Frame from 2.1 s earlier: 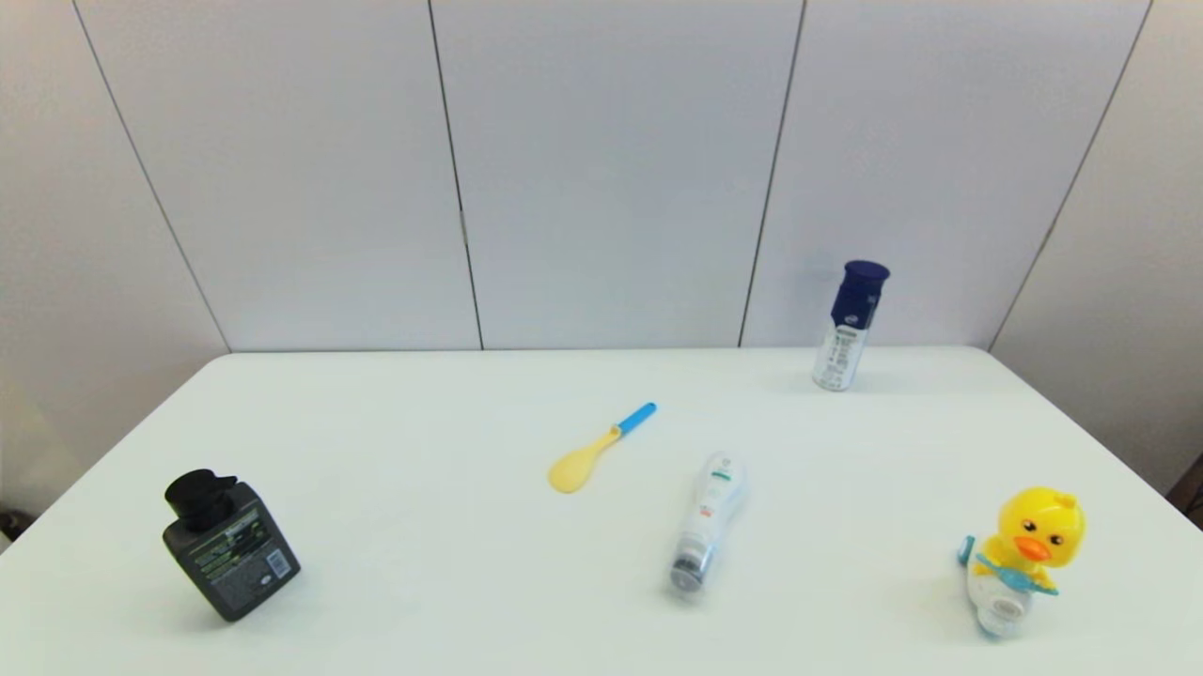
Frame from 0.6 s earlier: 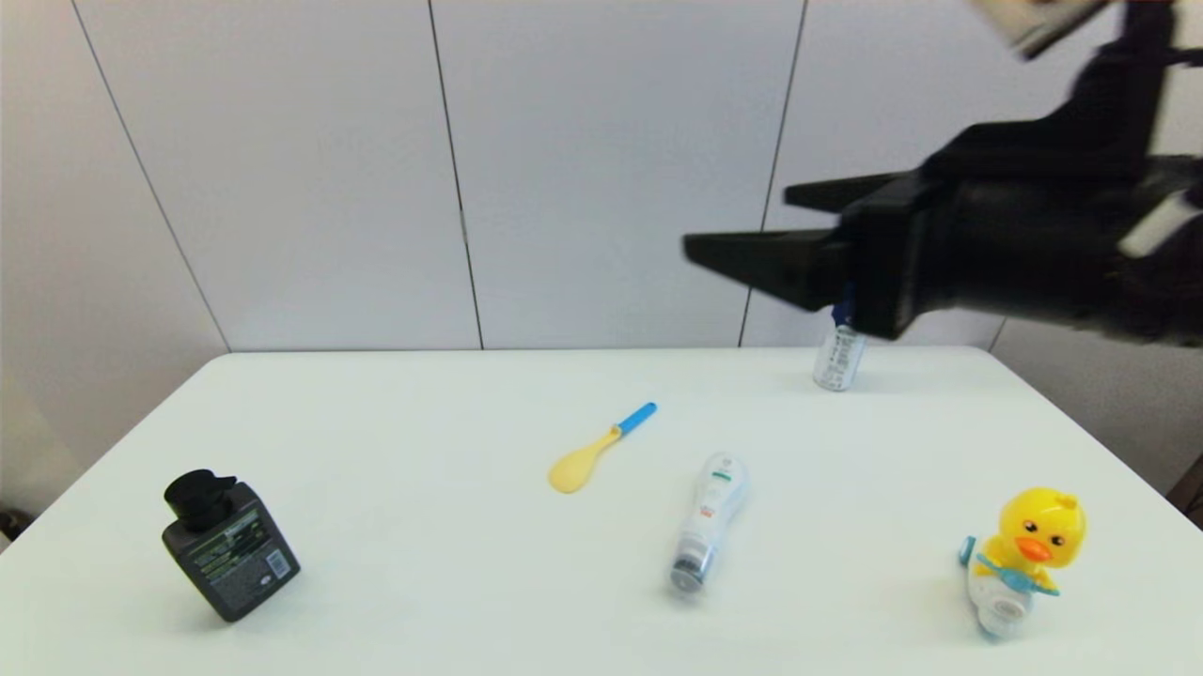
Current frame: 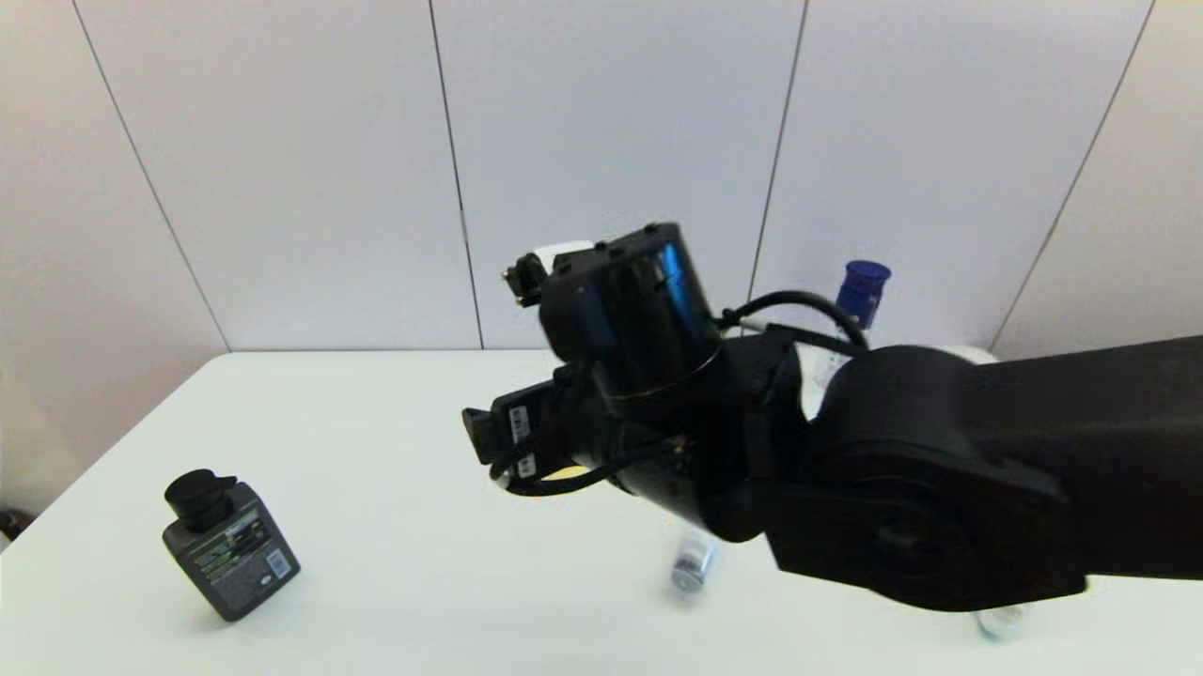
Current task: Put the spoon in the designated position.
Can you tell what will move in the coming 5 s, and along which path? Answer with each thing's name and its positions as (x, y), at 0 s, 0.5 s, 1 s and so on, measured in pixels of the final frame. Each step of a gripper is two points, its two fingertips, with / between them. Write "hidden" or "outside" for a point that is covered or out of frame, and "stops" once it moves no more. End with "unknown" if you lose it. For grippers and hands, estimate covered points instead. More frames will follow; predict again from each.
robot's right gripper: (472, 416)/(582, 378) (540, 415)/(638, 411) (546, 415)/(636, 415) (547, 435)/(632, 432) (567, 430)/(649, 428) (564, 442)/(645, 445) (568, 446)/(648, 457) (575, 445)/(630, 452) (597, 444)/(599, 444) (591, 430)/(593, 430) (597, 395)/(599, 396)

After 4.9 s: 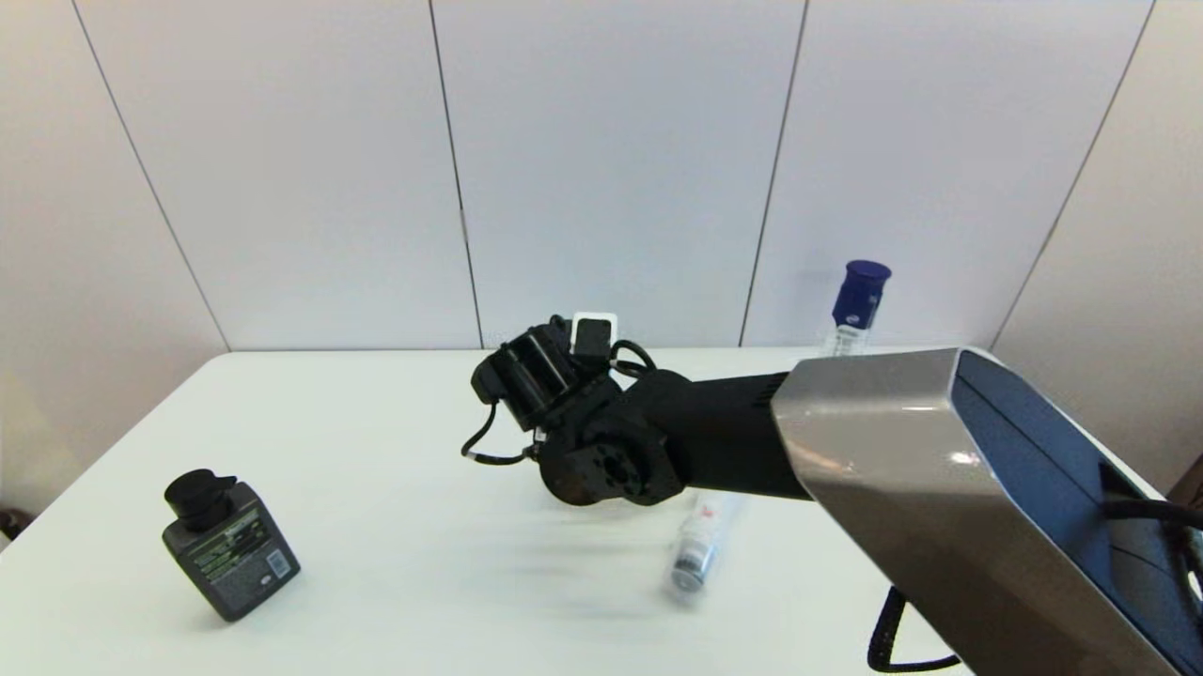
yellow spoon with blue handle: hidden hidden (780, 218) (1073, 142) (1123, 188) (1026, 249) (981, 275) (945, 324) (929, 368) stops
robot's right gripper: (596, 401)/(598, 401) (638, 327)/(640, 327) (782, 192)/(785, 191) (1060, 116)/(1064, 115) (1137, 170)/(1141, 169) (1004, 241)/(1007, 241) (962, 271)/(964, 271) (933, 317)/(934, 317) (915, 361)/(916, 361) (926, 369)/(927, 368) (922, 372)/(924, 371)

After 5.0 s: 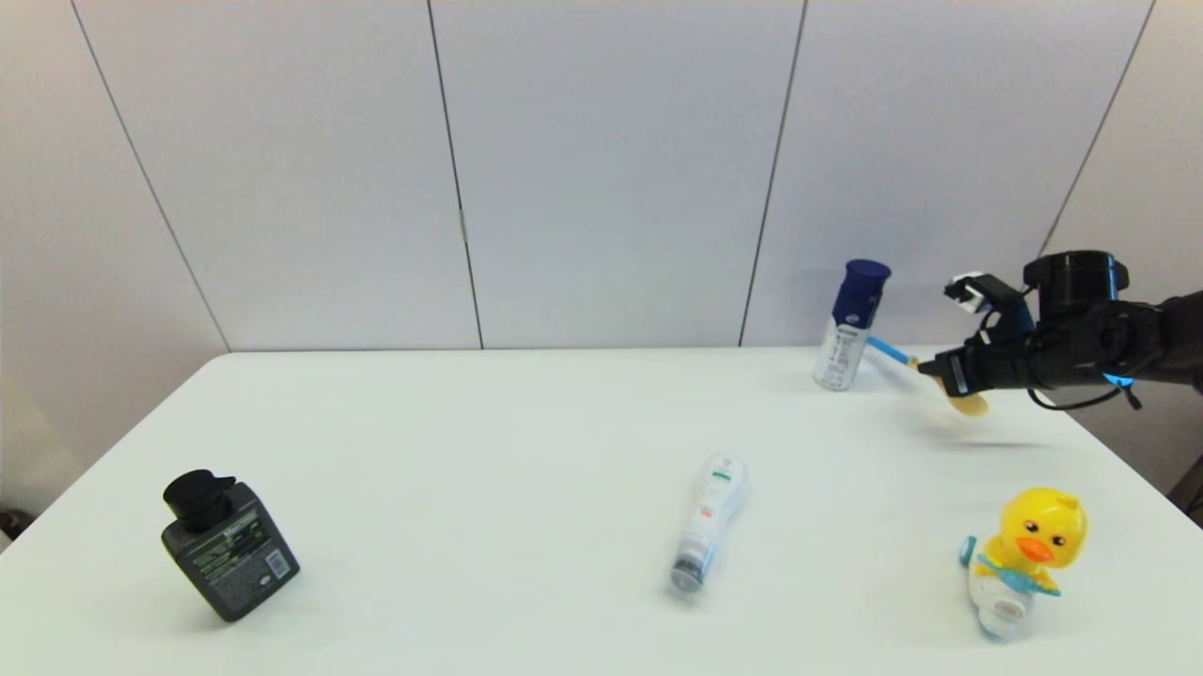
robot's right gripper: (922, 372)/(924, 371) (913, 383)/(917, 381) (897, 384)/(932, 373) (928, 334)/(982, 320) (976, 258)/(1054, 245) (1063, 340)/(1167, 317) (1153, 608)/outside outside outside outside outside

